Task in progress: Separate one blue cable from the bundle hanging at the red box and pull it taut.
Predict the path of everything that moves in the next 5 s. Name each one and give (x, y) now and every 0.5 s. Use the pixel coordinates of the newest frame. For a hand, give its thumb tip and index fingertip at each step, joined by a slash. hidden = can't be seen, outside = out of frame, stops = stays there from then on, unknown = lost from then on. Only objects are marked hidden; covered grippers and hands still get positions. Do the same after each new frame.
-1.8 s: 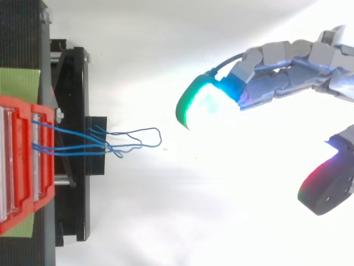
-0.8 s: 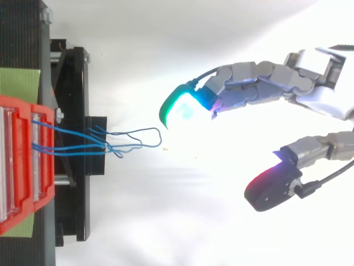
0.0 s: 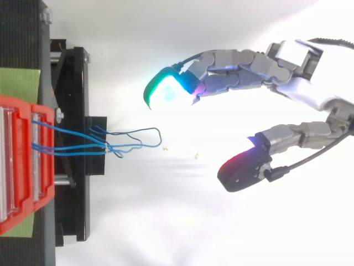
blue cable: (102, 141) (102, 141) (102, 141) (102, 142) (102, 142) (102, 144) (102, 148) (103, 144) (103, 129) (102, 138) (104, 140)
blue cable: (91, 146) (91, 146) (91, 146) (91, 146) (91, 146) (91, 147) (92, 150) (92, 147) (91, 136) (91, 142) (94, 143)
blue cable: (92, 154) (92, 154) (92, 154) (92, 154) (92, 154) (92, 156) (92, 159) (93, 156) (92, 146) (92, 151) (94, 154)
robot hand with glowing fingertips: (218, 179)/(155, 108) (199, 181)/(141, 115) (179, 183)/(127, 124) (160, 190)/(110, 136) (140, 198)/(94, 148) (133, 203)/(88, 160) (135, 218)/(88, 175) (136, 214)/(87, 171) (137, 192)/(90, 151) (137, 186)/(92, 151) (138, 184)/(101, 155)

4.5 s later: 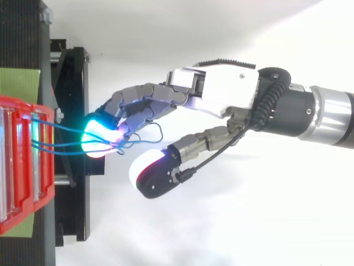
blue cable: (102, 138) (104, 140) (105, 142) (108, 146) (111, 151) (116, 153) (121, 154) (124, 155) (122, 151) (124, 151) (126, 149)
blue cable: (91, 142) (94, 143) (97, 145) (98, 149) (101, 156) (103, 157) (105, 158) (107, 158) (107, 155) (108, 156) (110, 157)
blue cable: (92, 151) (94, 154) (96, 156) (97, 162) (100, 169) (102, 172) (104, 175) (106, 177) (106, 174) stops
robot hand with glowing fingertips: (137, 186)/(92, 151) (138, 184)/(101, 155) (139, 182)/(110, 158) (138, 186)/(112, 166) (137, 189)/(116, 174) (140, 193)/(118, 176) (143, 197)/(120, 178) (145, 200)/(122, 179) (147, 202)/(126, 175) (146, 197)/(129, 175) (145, 189)/(131, 176)

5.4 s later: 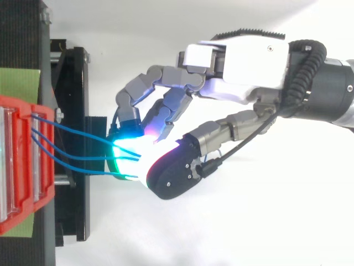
blue cable: (127, 149) (125, 149) (126, 147) (126, 146) (127, 147) (127, 144) (127, 145) (127, 146) (128, 146) (129, 144) (129, 141)
blue cable: (110, 158) (110, 157) (110, 157) (110, 156) (110, 158) (105, 168) (99, 171) (97, 170) (97, 170) (98, 169) (99, 167)
blue cable: (108, 174) (108, 173) (108, 172) (108, 171) (108, 170) (107, 172) (107, 174) (107, 174) (106, 174) (104, 172) (101, 170)
robot hand with glowing fingertips: (147, 185)/(132, 175) (141, 190)/(131, 174) (138, 183)/(130, 173) (136, 175)/(129, 172) (139, 178)/(131, 169) (151, 199)/(135, 167) (156, 201)/(136, 170) (149, 191)/(135, 171) (139, 177)/(136, 171) (142, 174)/(137, 167) (142, 169)/(137, 163)

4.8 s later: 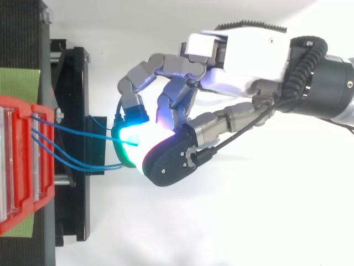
robot hand with glowing fingertips: (143, 170)/(137, 163) (142, 167)/(137, 161) (144, 169)/(137, 162) (144, 169)/(137, 163) (144, 168)/(137, 162) (144, 164)/(137, 158) (144, 160)/(136, 155) (142, 166)/(135, 162) (143, 168)/(142, 163) (144, 167)/(145, 162) (144, 167)/(145, 162)

